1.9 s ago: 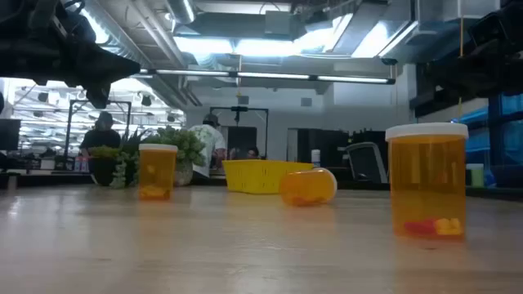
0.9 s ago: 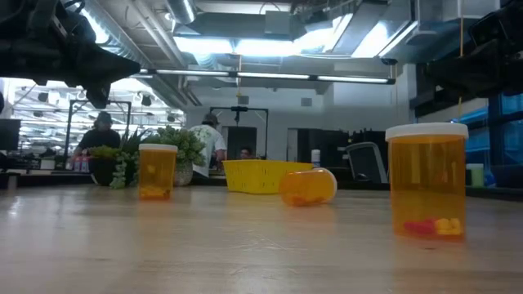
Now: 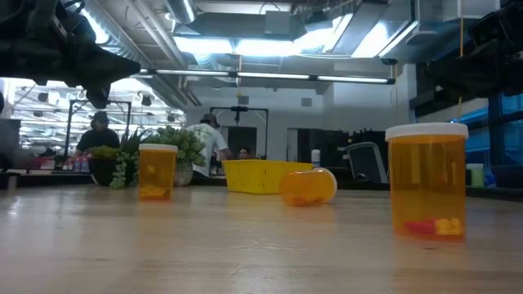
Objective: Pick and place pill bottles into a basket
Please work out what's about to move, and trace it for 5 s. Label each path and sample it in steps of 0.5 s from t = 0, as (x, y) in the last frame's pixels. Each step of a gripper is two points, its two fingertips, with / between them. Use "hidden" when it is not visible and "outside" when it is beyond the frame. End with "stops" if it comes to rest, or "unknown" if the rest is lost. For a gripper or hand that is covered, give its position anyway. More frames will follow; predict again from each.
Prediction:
robot's left gripper: (140, 69)/(139, 69) (140, 69)/(139, 69) (140, 69)/(139, 69) (140, 69)/(139, 69) (140, 69)/(140, 69) (140, 70)/(140, 70) (141, 70)/(141, 70) (141, 70)/(141, 70) (142, 60)/(142, 60) (152, 57)/(152, 57) (152, 59)/(151, 58)
robot's right gripper: (428, 70)/(425, 72) (428, 70)/(425, 72) (428, 70)/(425, 72) (428, 70)/(425, 72) (428, 70)/(425, 72) (428, 70)/(425, 72) (428, 69)/(424, 71) (425, 70)/(423, 72) (423, 55)/(423, 55) (405, 44)/(405, 44) (392, 52)/(391, 52)

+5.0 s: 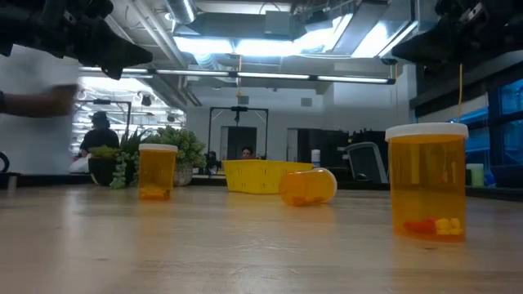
robot's left gripper: (152, 59)/(151, 58) (158, 61)/(153, 55) (157, 70)/(157, 63) (158, 68)/(152, 57) (162, 84)/(153, 73) (148, 103)/(134, 90) (140, 133)/(129, 128) (140, 166)/(130, 163) (156, 178)/(151, 179) (164, 181)/(162, 183) (168, 178)/(167, 180)
robot's right gripper: (392, 52)/(391, 52) (391, 47)/(386, 56) (392, 45)/(385, 57) (392, 45)/(385, 57) (387, 43)/(380, 57) (377, 41)/(372, 53) stops

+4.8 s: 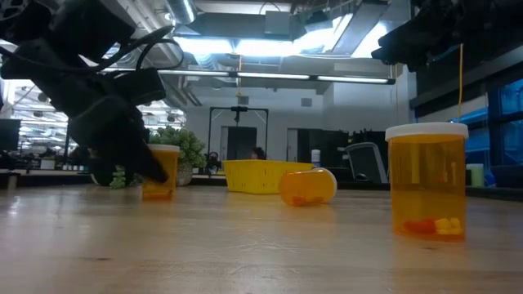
orange pill bottle with white cap: (159, 172) (163, 156) (161, 132) (144, 89) (138, 67) (155, 49) (176, 63) (190, 69) (219, 74) (240, 89) (252, 109)
robot's left gripper: (167, 179)/(166, 181) (169, 177)/(168, 179) (172, 137)/(169, 133) (159, 91)/(153, 83) (148, 73)/(139, 63) (164, 60)/(156, 52) (182, 74)/(184, 70) (188, 79)/(192, 74) (221, 87)/(225, 84) (248, 78)/(251, 75) (260, 92)/(264, 90)
robot's right gripper: (378, 43)/(372, 55) (379, 49)/(373, 60) (380, 49)/(373, 60) (379, 47)/(373, 59) (377, 41)/(371, 53) (376, 42)/(370, 54) (370, 50)/(365, 61) (369, 50)/(364, 61) (368, 46)/(363, 56) stops

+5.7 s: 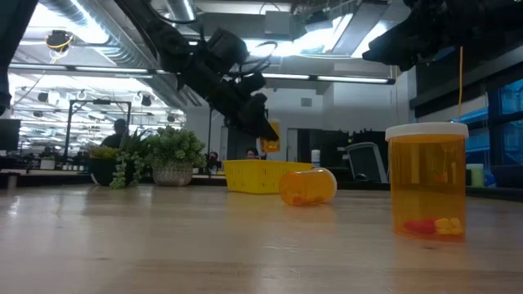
orange pill bottle with white cap: (270, 136) (271, 156) (271, 158) (271, 161) (270, 165) (270, 169) stops
robot's left gripper: (271, 139)/(276, 139) (272, 159)/(278, 160) (272, 161)/(278, 162) (269, 164)/(275, 165) (270, 169)/(275, 170) (270, 169)/(277, 170) (272, 165)/(280, 167) (272, 162)/(281, 165) (270, 162)/(279, 166) (273, 151)/(282, 154) (281, 90)/(286, 92)

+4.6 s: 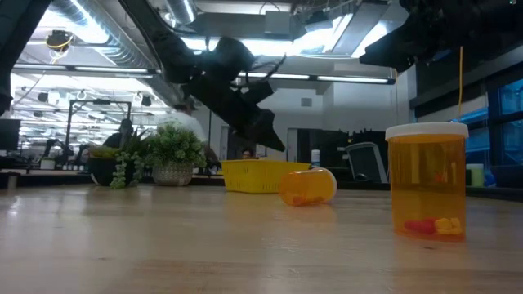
robot's left gripper: (275, 145)/(284, 149) (276, 78)/(280, 78) (257, 54)/(255, 48) (242, 68)/(242, 67) (232, 91)/(232, 90) (233, 90)/(233, 89) (232, 92)/(232, 92) (232, 91)/(232, 91) (235, 86)/(234, 86) stops
robot's right gripper: (365, 51)/(359, 60) (364, 50)/(359, 59) (365, 49)/(359, 59) (354, 53)/(349, 62) (396, 45)/(382, 61) (484, 5)/(472, 17) outside outside/(464, 9) outside/(436, 58) (467, 76)/(422, 108) (447, 130)/(413, 137)

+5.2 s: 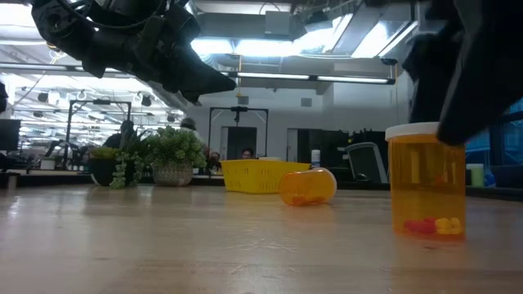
orange pill bottle with white cap: (427, 180) (427, 180) (431, 181) (430, 179) (428, 152) (388, 123) (348, 94) (307, 65) (283, 94) (282, 106) (285, 111)
robot's left gripper: (234, 86)/(234, 86) (235, 86)/(234, 86) (235, 86)/(234, 86) (234, 86)/(234, 86) (234, 86)/(234, 86) (234, 86)/(234, 86) (234, 88)/(234, 88) (231, 94)/(231, 94) (232, 97)/(232, 97) (235, 89)/(235, 89) (235, 89)/(235, 89)
robot's right gripper: (440, 149)/(409, 153) (428, 187)/(401, 183) (420, 185)/(403, 183) (420, 184)/(404, 182) (419, 157)/(402, 161) (384, 54)/(372, 75) (349, 50)/(343, 65) (297, 66)/(298, 75) (274, 94)/(277, 98) (274, 108)/(278, 110) (277, 112)/(282, 115)

